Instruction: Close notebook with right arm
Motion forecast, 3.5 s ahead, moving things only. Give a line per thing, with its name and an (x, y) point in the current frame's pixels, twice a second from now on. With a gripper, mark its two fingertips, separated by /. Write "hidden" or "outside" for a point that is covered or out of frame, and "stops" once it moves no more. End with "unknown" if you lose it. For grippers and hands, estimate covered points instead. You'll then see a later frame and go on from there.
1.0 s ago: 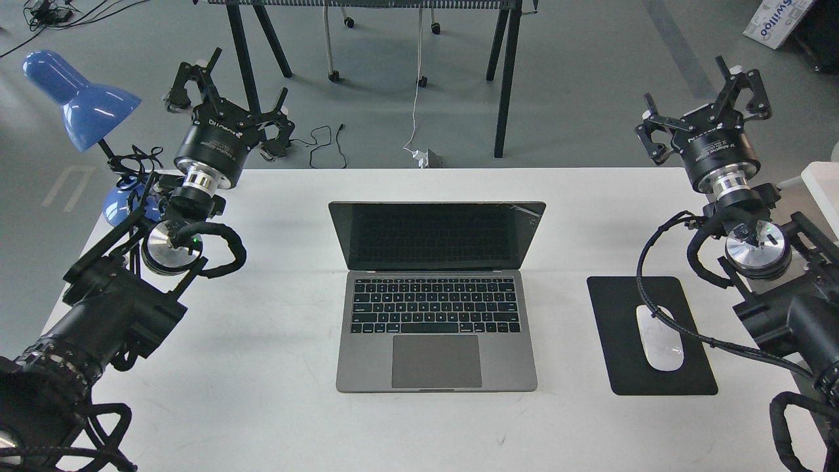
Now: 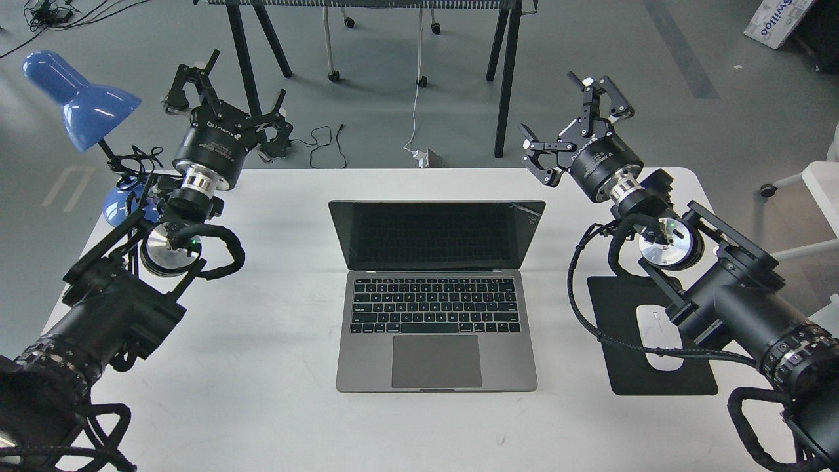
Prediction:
grey laptop: (437, 296) (437, 304) (437, 329) stops
robot's right gripper: (567, 79)/(522, 126) (528, 111)/(492, 163) (521, 171)/(497, 226) (494, 247)/(486, 300) (492, 284)/(493, 334) (494, 285)/(496, 334) (503, 233)/(497, 284) (635, 64)/(584, 114)

